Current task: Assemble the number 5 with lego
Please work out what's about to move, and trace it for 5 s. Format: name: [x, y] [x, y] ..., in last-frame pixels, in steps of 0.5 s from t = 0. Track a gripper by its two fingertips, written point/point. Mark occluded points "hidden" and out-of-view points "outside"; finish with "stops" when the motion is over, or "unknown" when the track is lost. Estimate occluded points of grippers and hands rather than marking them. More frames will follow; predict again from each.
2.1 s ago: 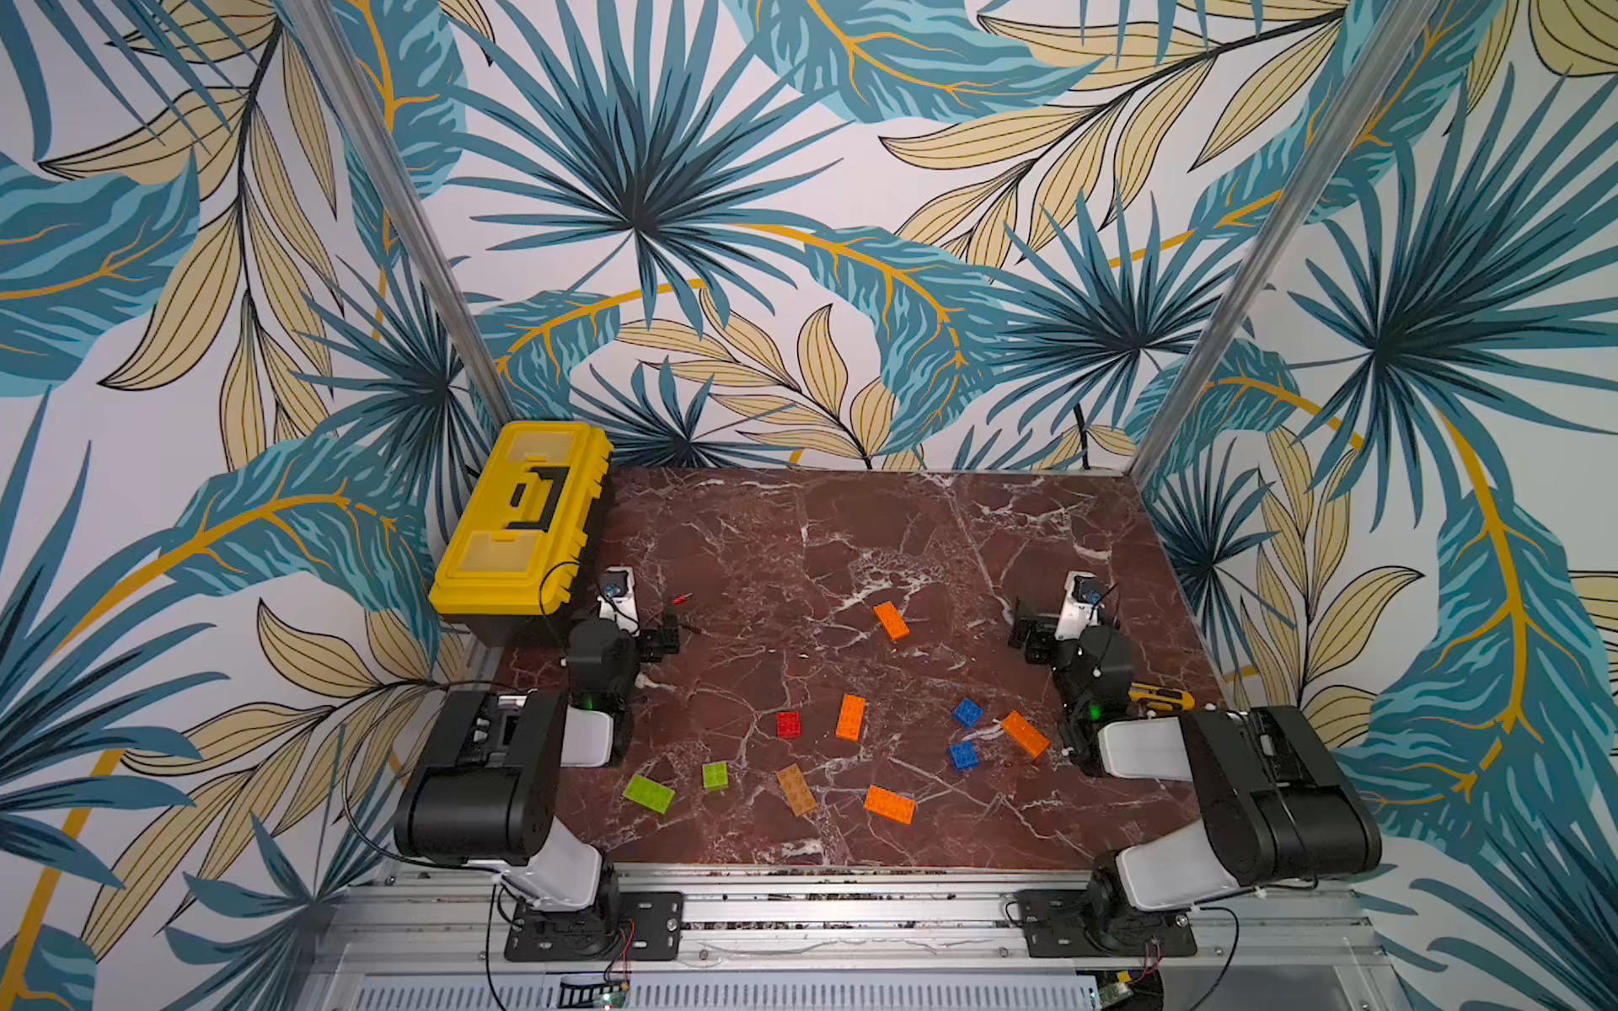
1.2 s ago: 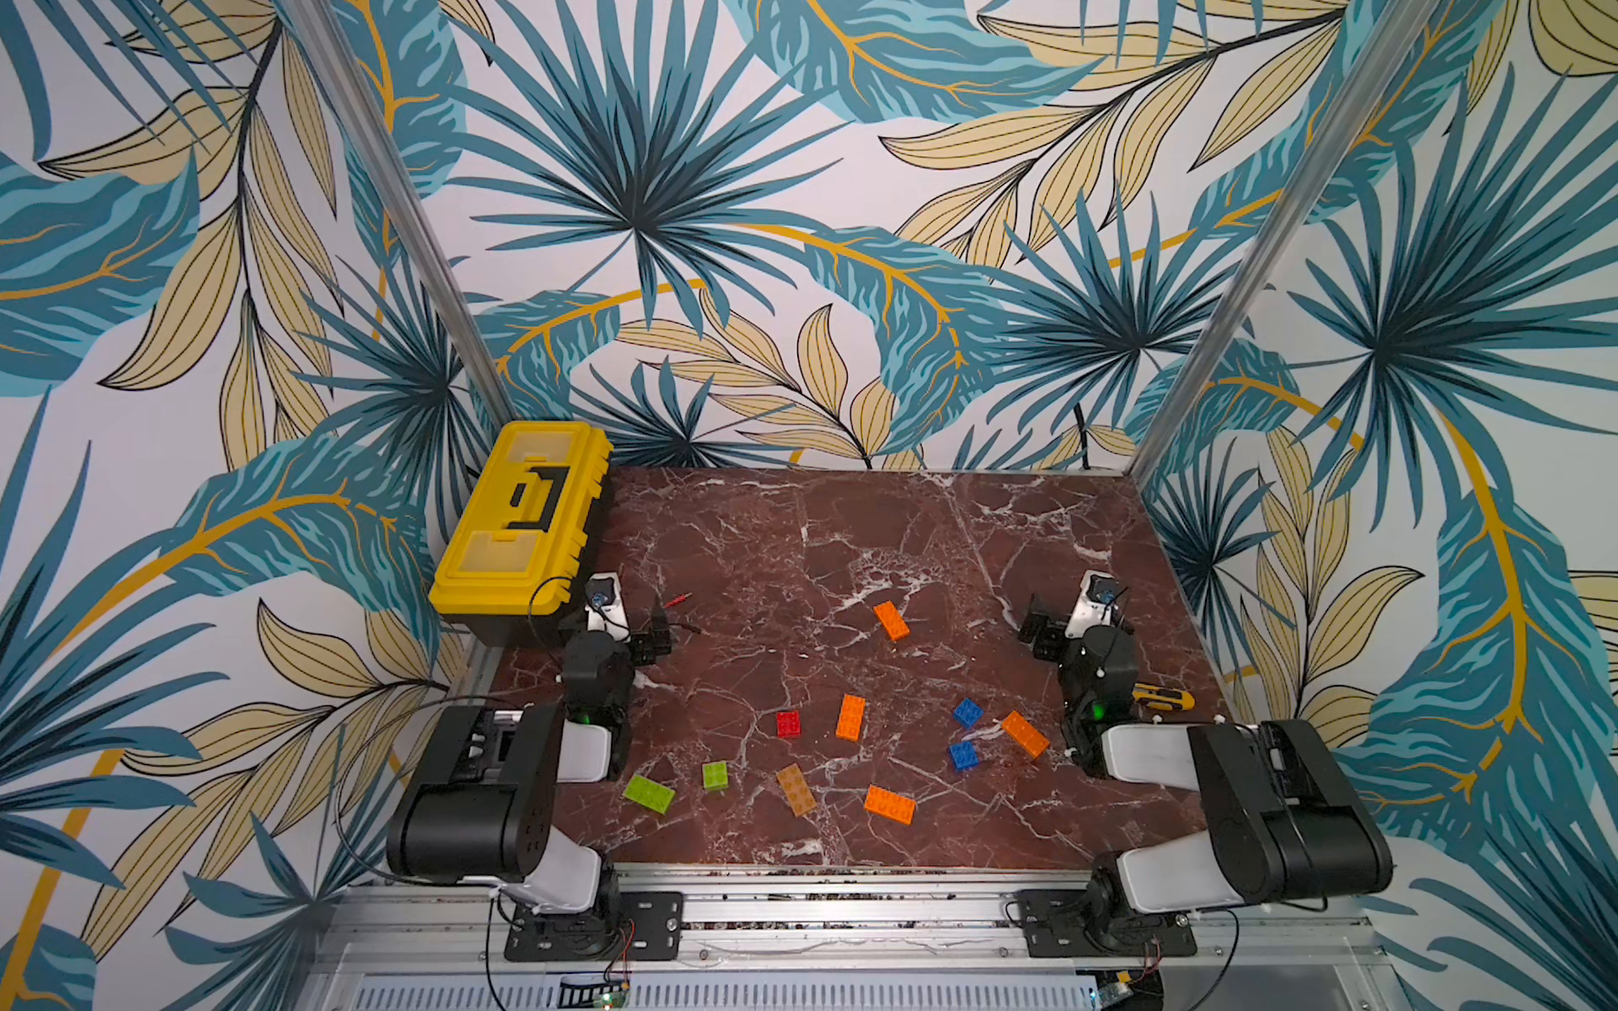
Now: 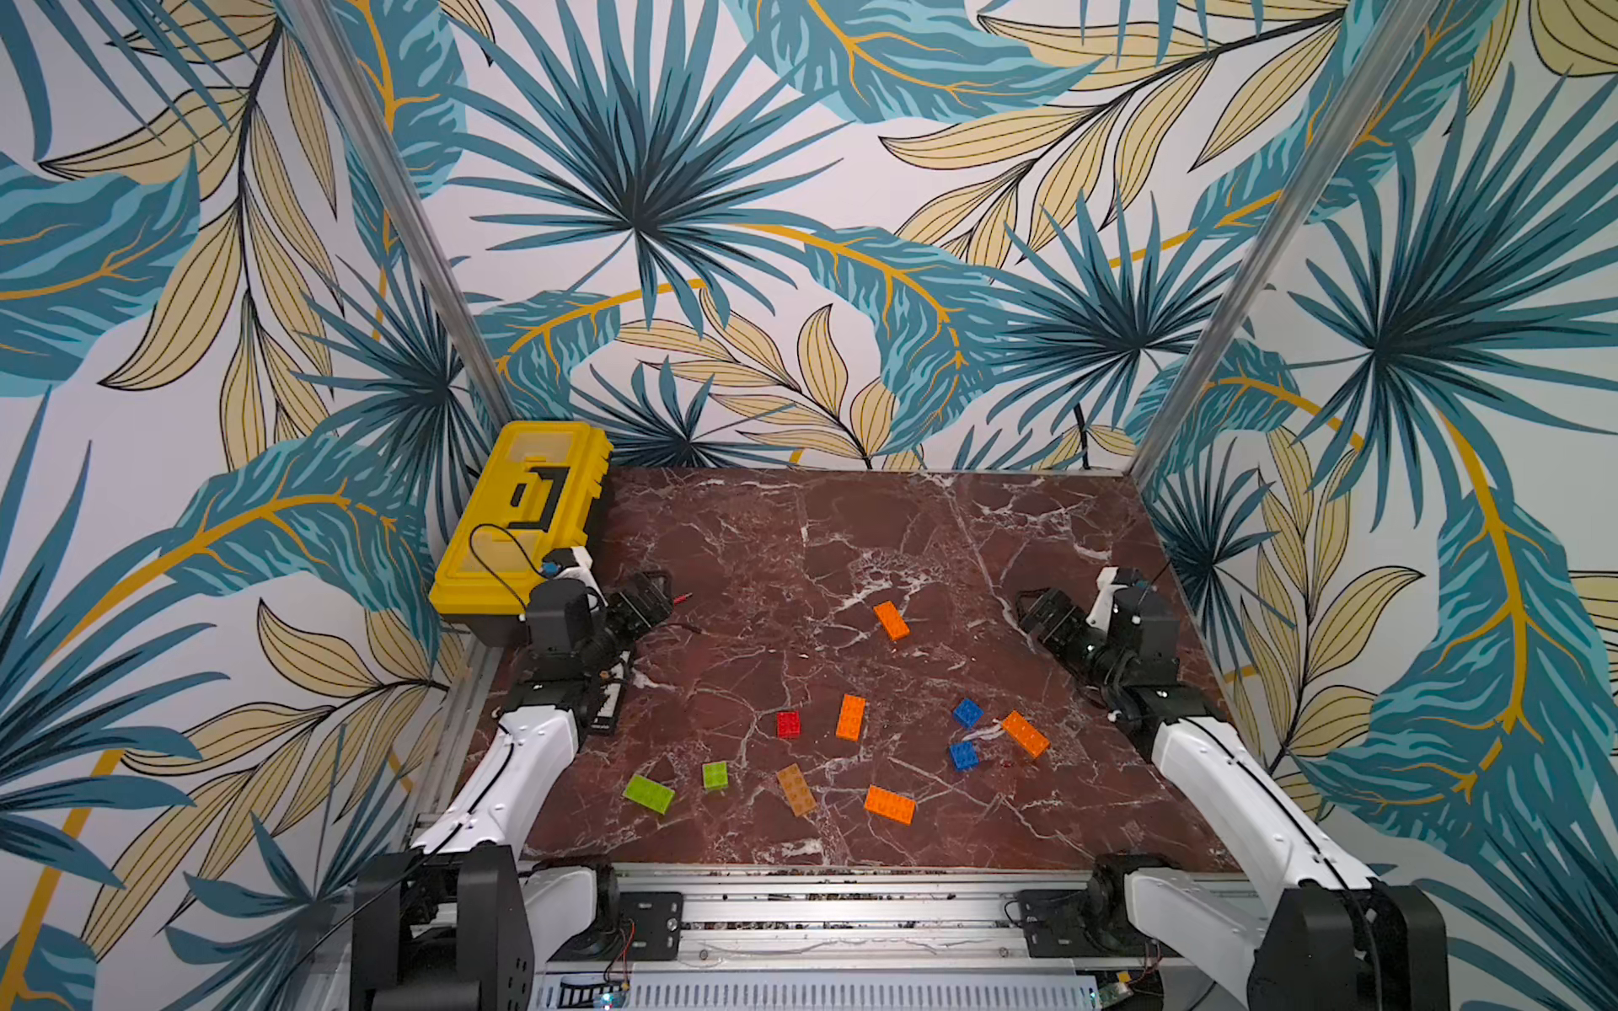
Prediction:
robot's left gripper: [627, 605]/[672, 575] [725, 646]/[778, 634] [747, 686]/[802, 676] [690, 688]/[749, 669] [680, 688]/[740, 668] stops
robot's right gripper: [1016, 595]/[1054, 632] [935, 664]/[995, 678] [888, 715]/[948, 714] [840, 716]/[890, 715] [827, 710]/[874, 712] [829, 712]/[870, 712] [833, 714]/[867, 713] [846, 718]/[866, 715] [860, 714]/[872, 697] [861, 724]/[864, 702] [854, 730]/[853, 701]

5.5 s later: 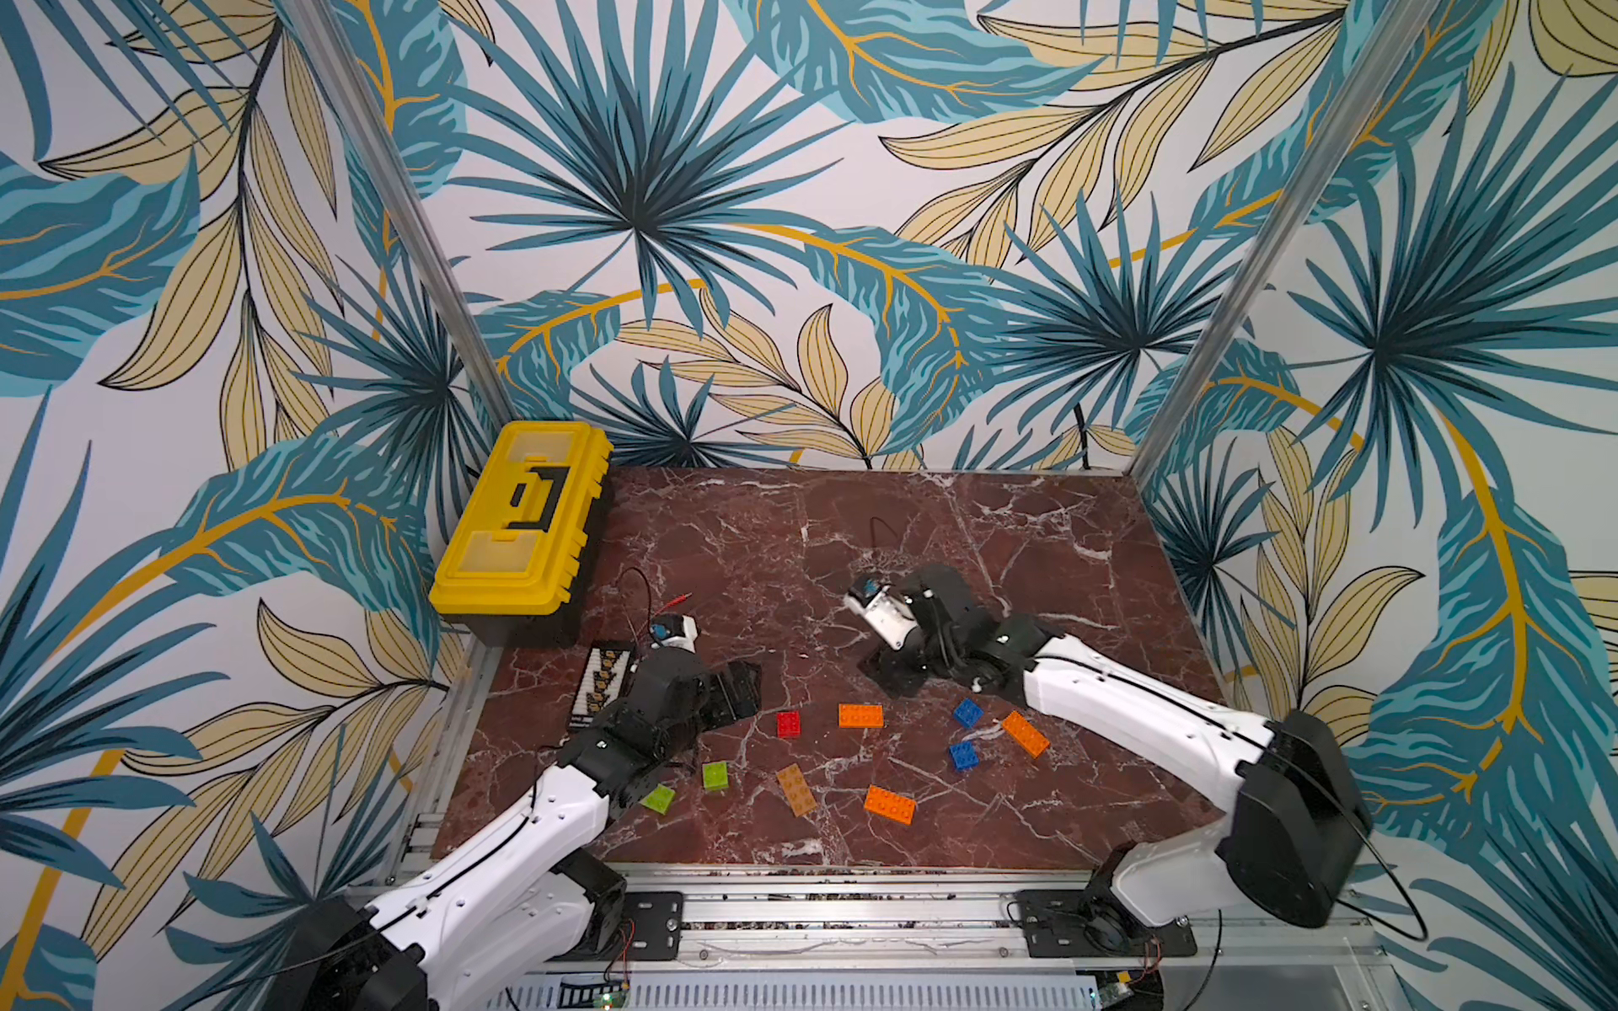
robot's left gripper: [703, 686]/[760, 670] [805, 703]/[859, 702] [807, 699]/[862, 699] [806, 697]/[861, 698] [806, 697]/[861, 697] [800, 687]/[855, 686] [797, 683]/[853, 682] [788, 678]/[845, 676] [752, 673]/[810, 670] stops
robot's right gripper: [861, 665]/[892, 631] [946, 740]/[987, 746] [944, 747]/[980, 749] [952, 759]/[980, 758] [956, 760]/[977, 759] [946, 758]/[967, 757] [942, 759]/[966, 758] [921, 729]/[942, 728] [881, 705]/[902, 706] [864, 700]/[885, 702] [863, 705]/[884, 707]

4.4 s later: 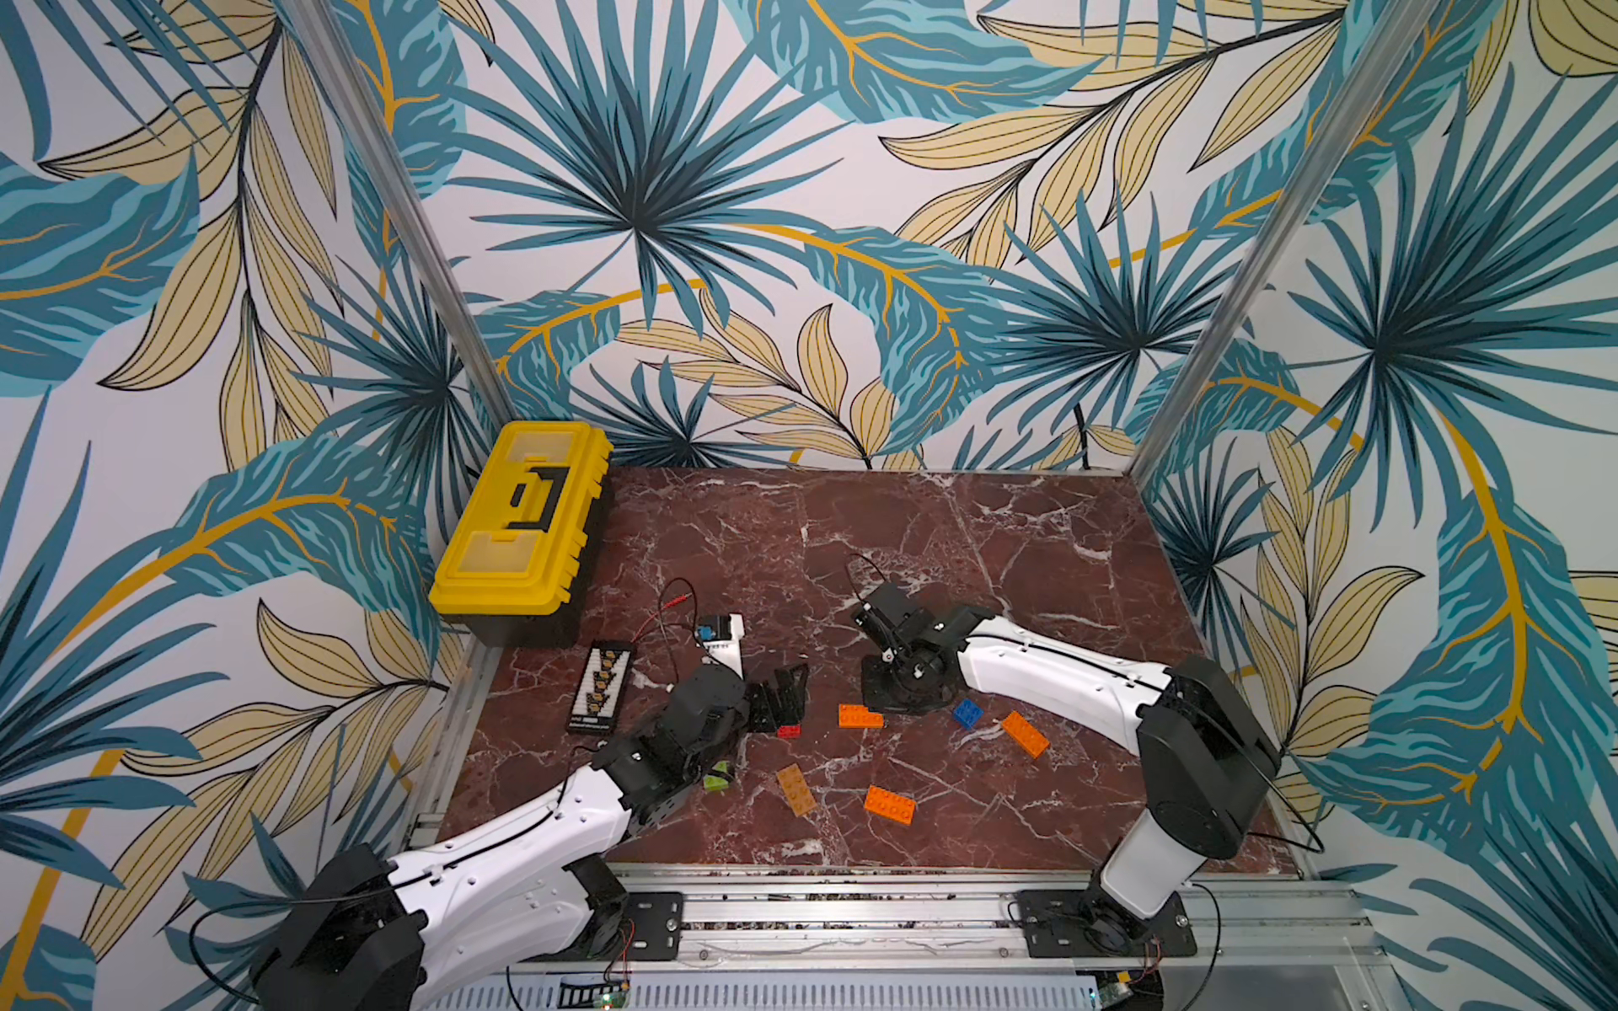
robot's right gripper: [868, 701]/[889, 703] [863, 704]/[884, 705] [861, 709]/[882, 710] [861, 712]/[882, 713] [862, 716]/[883, 717] [863, 717]/[884, 718] [871, 712]/[902, 713] [877, 713]/[896, 713] [877, 716]/[897, 716] [879, 705]/[903, 706] [901, 697]/[935, 702]

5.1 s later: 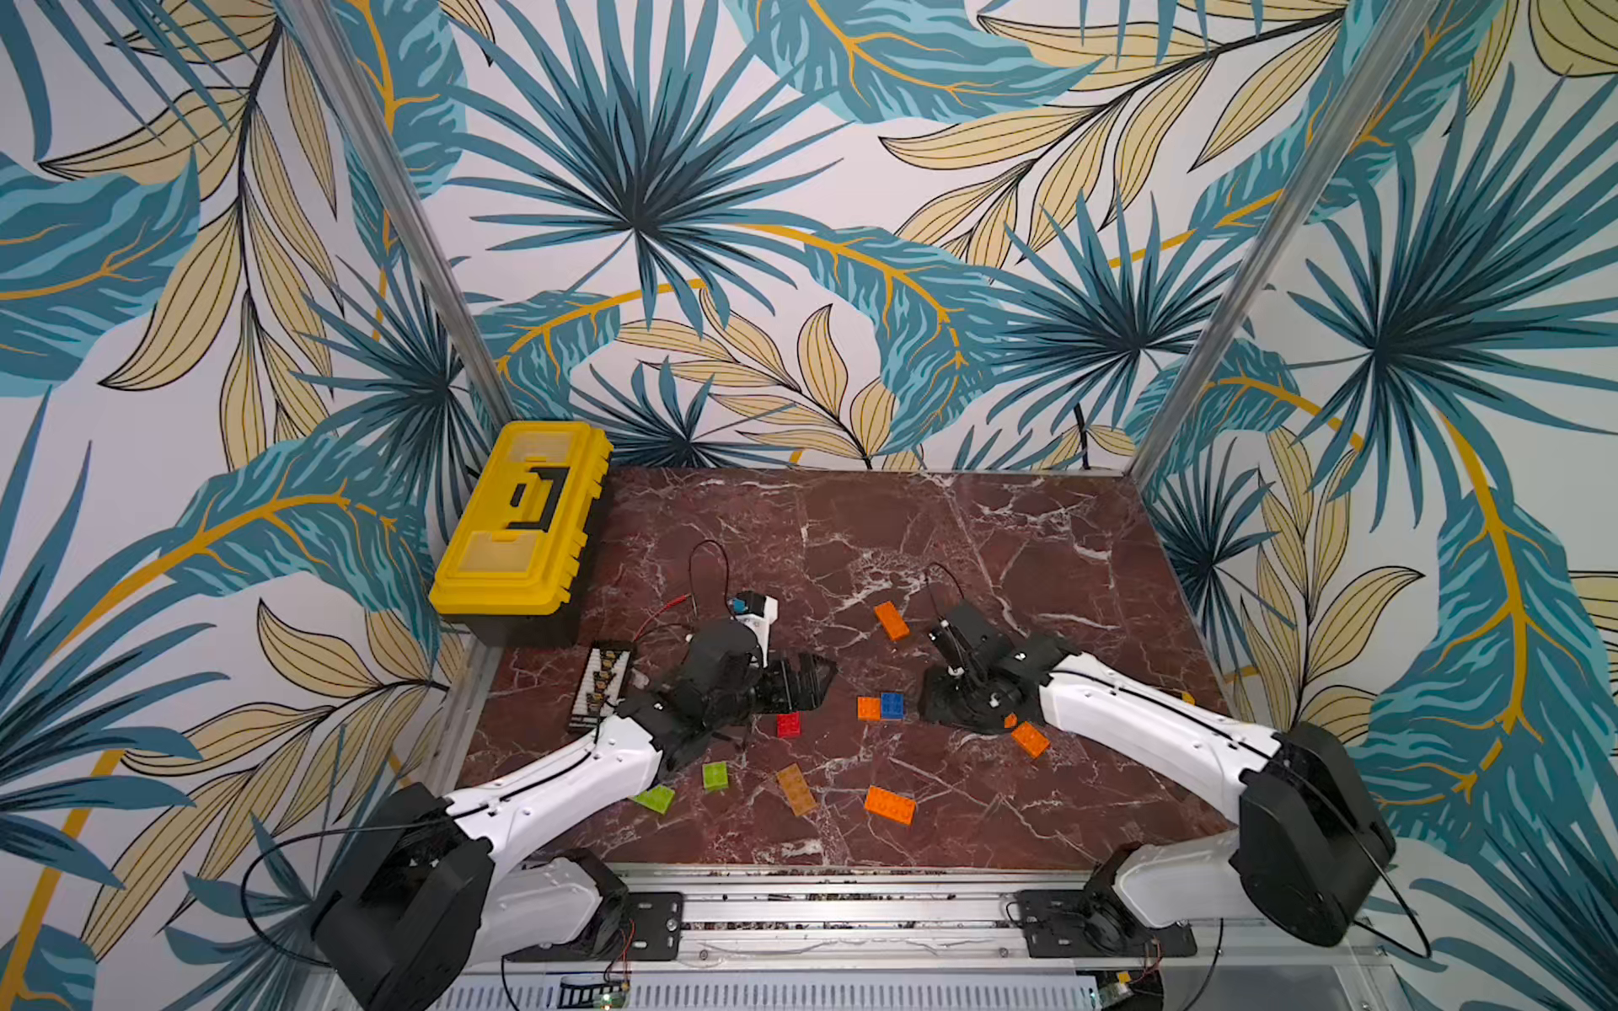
orange lego brick: [890, 804] [890, 804] [890, 804] [891, 804] [892, 804] [913, 781] [902, 770] stops
robot's left gripper: [784, 671]/[837, 668] [798, 703]/[854, 705] [749, 696]/[809, 693] [735, 697]/[796, 692] [735, 701]/[795, 695] [748, 705]/[808, 701] [760, 706]/[819, 703] [778, 698]/[836, 697] [827, 689]/[882, 692] stops
robot's right gripper: [919, 707]/[952, 715] [894, 774]/[944, 786] [861, 791]/[926, 800] [863, 797]/[919, 803] [878, 808]/[923, 813] [894, 781]/[937, 785] [880, 773]/[925, 772] [898, 730]/[946, 733] [931, 700]/[975, 700] [936, 694]/[982, 692] [936, 707]/[970, 708]

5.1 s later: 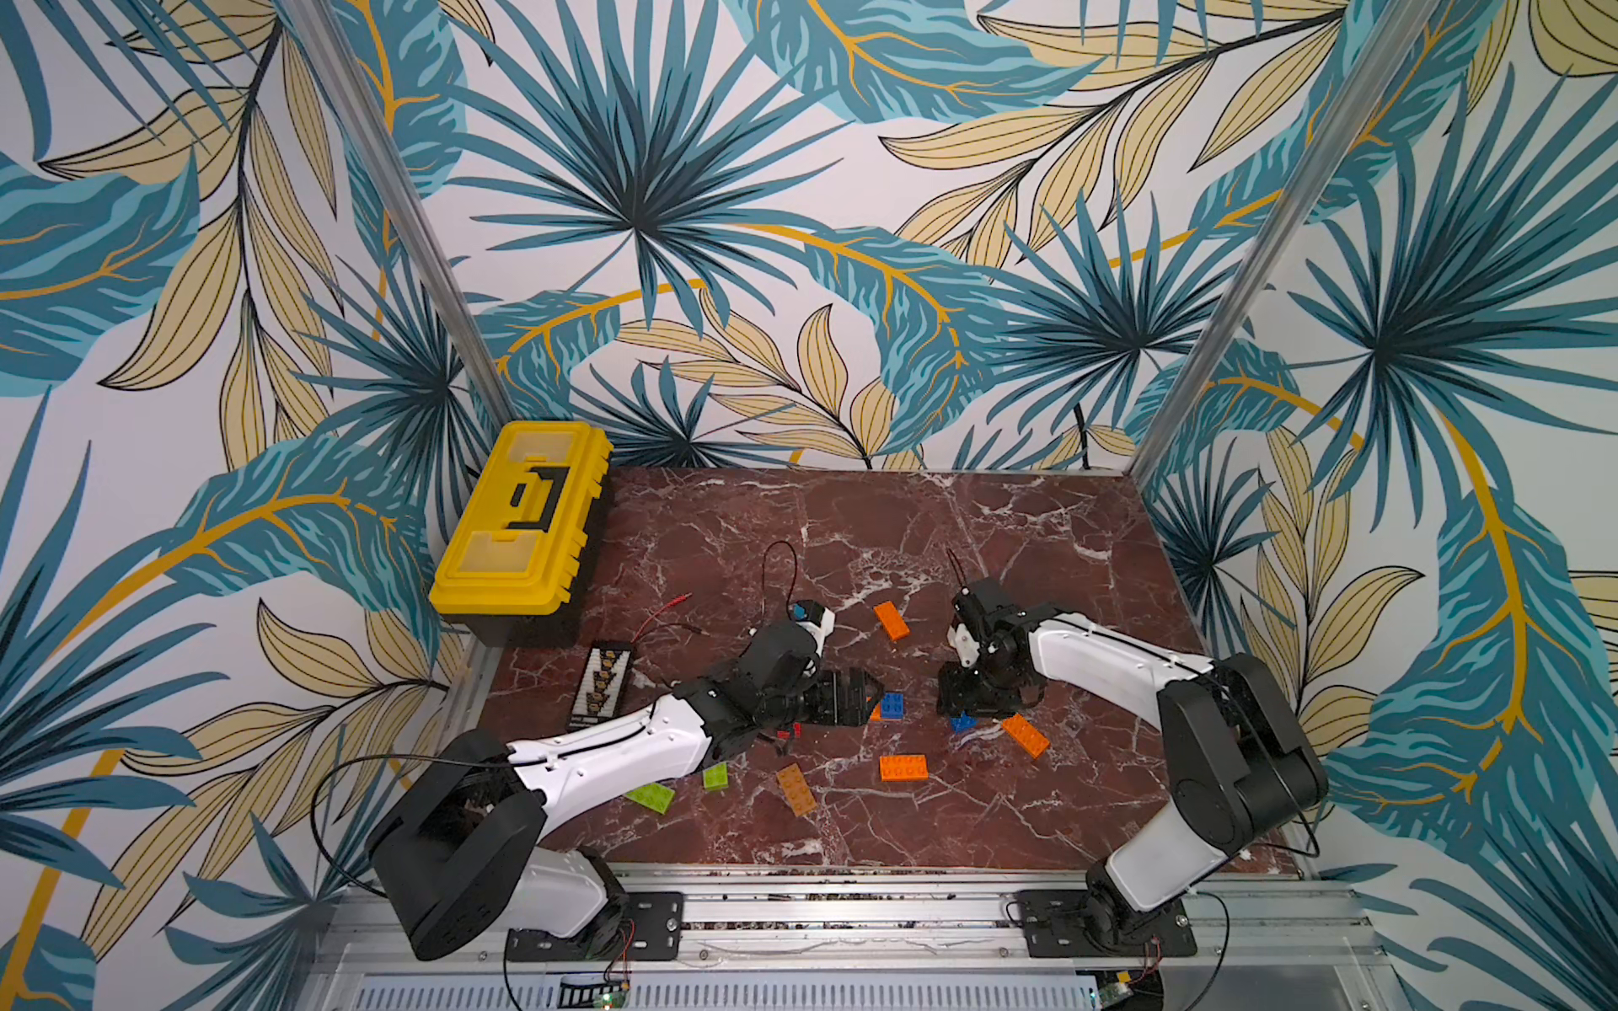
robot's left gripper: [828, 687]/[883, 691] [829, 687]/[884, 691] [829, 687]/[884, 691] [823, 683]/[879, 686] [782, 683]/[840, 684] [765, 682]/[823, 682] [763, 685]/[822, 684] [763, 685]/[822, 684] [762, 685]/[822, 684] [760, 685]/[819, 683] [745, 689]/[804, 684]
robot's right gripper: [938, 712]/[970, 713] [951, 716]/[977, 717] [953, 722]/[974, 721] [950, 719]/[971, 719] [909, 749]/[931, 750] [890, 762]/[912, 762] stops

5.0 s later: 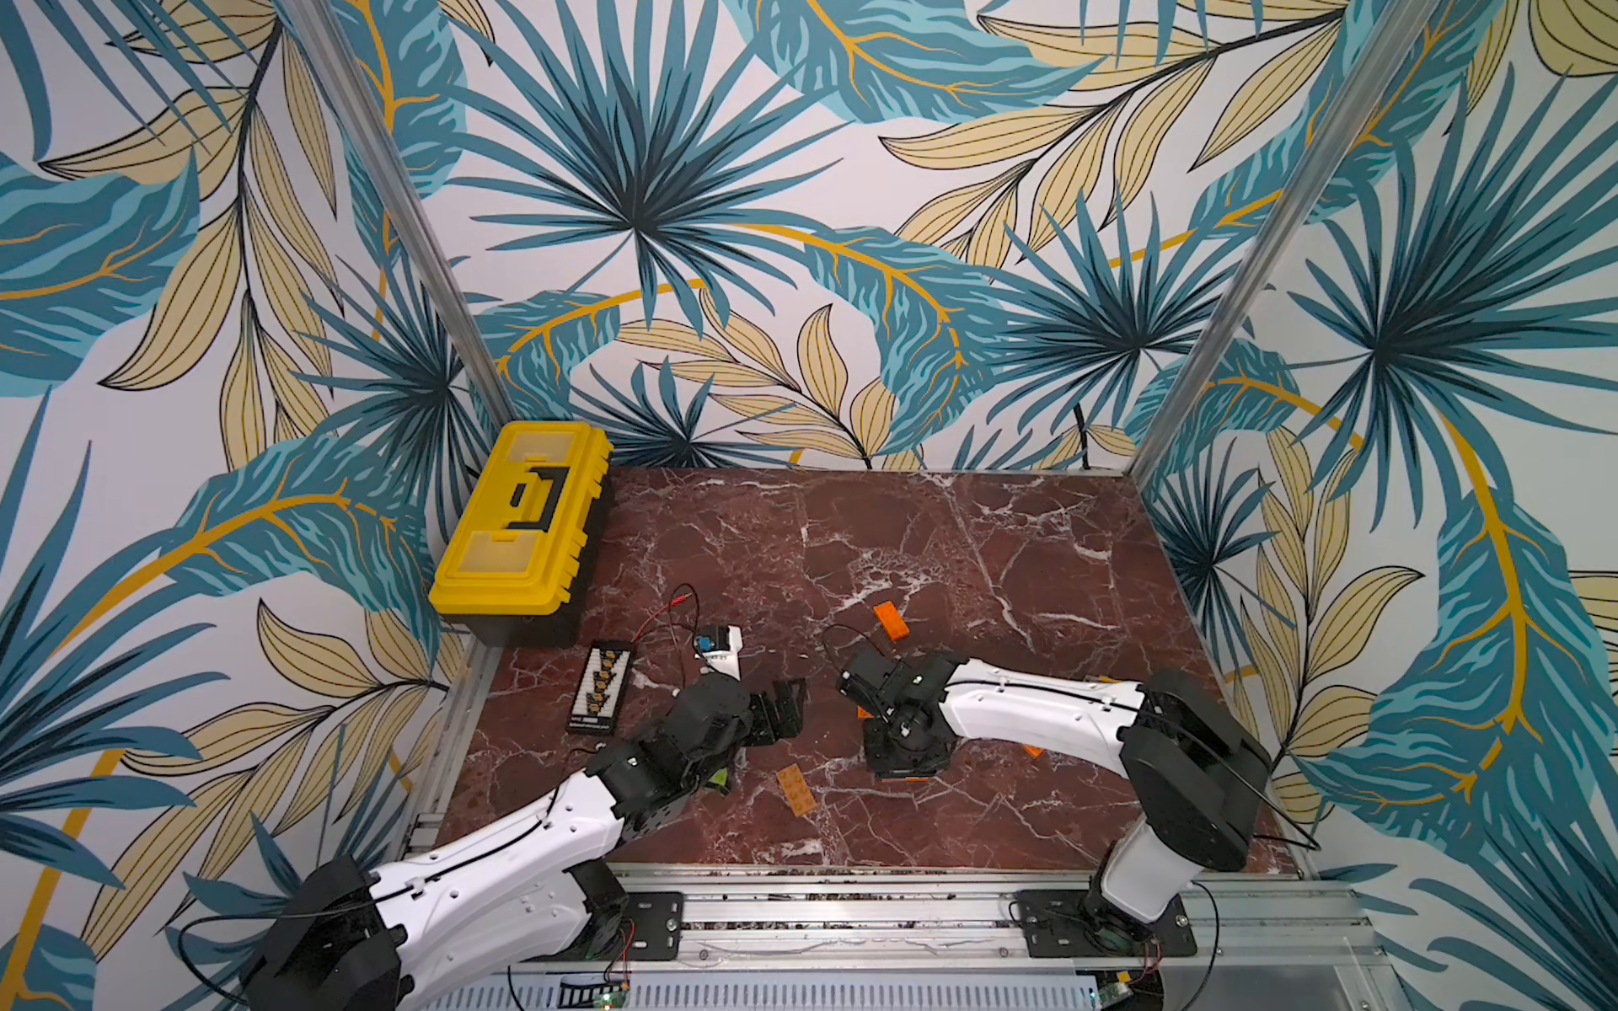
robot's left gripper: [745, 689]/[804, 684] [743, 689]/[803, 683] [745, 692]/[804, 686] [745, 693]/[805, 687] [747, 694]/[806, 689] [771, 677]/[830, 677] [857, 662]/[914, 673] [872, 668]/[928, 683] [873, 672]/[929, 687] [864, 657]/[922, 670] [861, 652]/[920, 664]
robot's right gripper: [883, 772]/[905, 772] [877, 767]/[909, 767] [879, 764]/[909, 763] [884, 766]/[906, 766] [882, 764]/[906, 764] [909, 715]/[950, 723] [986, 737]/[1039, 771] [990, 727]/[1042, 764] [989, 708]/[1036, 738] [982, 722]/[1043, 742] [976, 715]/[1039, 740]

